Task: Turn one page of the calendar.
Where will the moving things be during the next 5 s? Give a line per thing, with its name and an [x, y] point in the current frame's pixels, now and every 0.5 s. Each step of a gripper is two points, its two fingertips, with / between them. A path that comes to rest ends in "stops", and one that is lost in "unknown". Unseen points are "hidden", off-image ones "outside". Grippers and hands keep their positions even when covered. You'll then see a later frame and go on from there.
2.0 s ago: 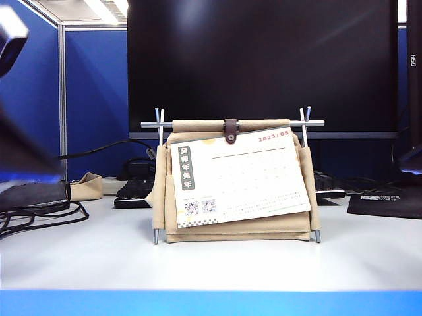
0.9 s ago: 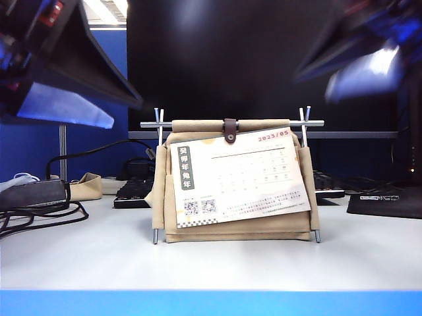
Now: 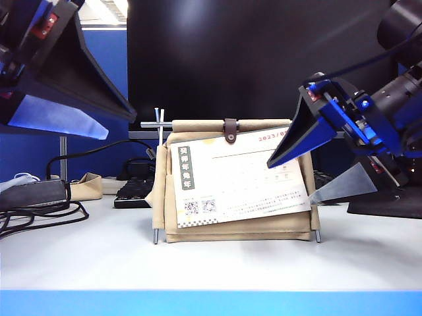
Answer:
white May 2023 calendar page: [239, 178] [240, 177] [243, 174] [251, 167] [247, 164] [252, 167] [252, 162] [245, 158] [240, 158] [240, 164] [246, 170]
robot's left gripper: [106, 133]/[133, 118] [106, 130]/[133, 115] [106, 130]/[133, 116] [108, 120]/[135, 107] [106, 120]/[133, 108] [105, 121]/[133, 109] [105, 121]/[133, 109] [105, 121]/[133, 109] [105, 122]/[133, 109] [105, 122]/[133, 109] [103, 127]/[130, 115]
robot's right gripper: [269, 166]/[311, 205] [267, 179]/[306, 227] [264, 155]/[296, 203] [267, 152]/[285, 183] [264, 152]/[278, 182] [294, 142]/[306, 169] [300, 143]/[304, 155] [302, 149]/[303, 151] [285, 142]/[286, 144] [295, 153]/[296, 155] [299, 181]/[300, 182]

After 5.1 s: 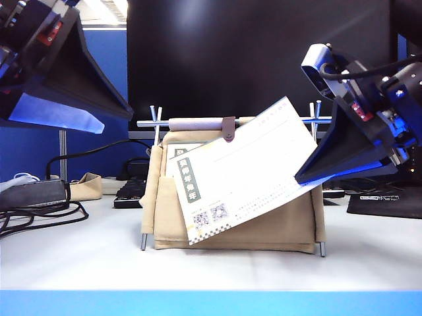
white May 2023 calendar page: [247, 171] [230, 146] [213, 92] [232, 74] [267, 83] [290, 85] [313, 87] [340, 94] [379, 115] [386, 162] [386, 168]
beige tent-shaped calendar stand: [233, 184] [233, 184] [238, 182] [253, 183] [285, 181] [306, 180] [326, 179] [342, 178] stops
robot's left gripper: [103, 127]/[130, 116] [102, 128]/[130, 116] [99, 134]/[127, 123] [98, 138]/[125, 128] [96, 148]/[123, 138] [98, 146]/[125, 135] [99, 146]/[126, 135] [99, 148]/[125, 137] [99, 155]/[125, 144] stops
robot's right gripper: [298, 181]/[300, 182] [274, 139]/[275, 141] [252, 62]/[252, 64] [259, 33]/[259, 36] [278, 46]/[279, 48] [289, 59]/[291, 61] [314, 52]/[315, 54] [348, 56]/[366, 72] [394, 54]/outside [378, 51]/[397, 67] [321, 46]/[350, 56]

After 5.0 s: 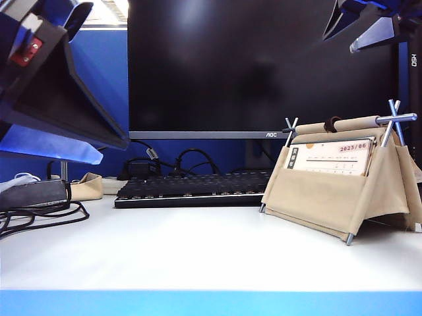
beige tent-shaped calendar stand: [342, 178] [341, 178] [336, 178] [311, 174] [331, 185] stops
robot's left gripper: [101, 157]/[127, 144] [104, 157]/[128, 143] [103, 157]/[129, 142] [106, 153]/[131, 138] [110, 145]/[134, 130] [112, 140]/[136, 127] [112, 140]/[136, 126] [92, 42]/[94, 40] [30, 63]/[32, 62] [13, 143]/[14, 142] outside
robot's right gripper: [322, 43]/[350, 54] [304, 116]/[339, 128] [306, 149]/[313, 152] [286, 135]/[290, 139] [304, 149]/[304, 151] [311, 158]/[310, 157] [290, 95]/[300, 102] outside outside outside outside

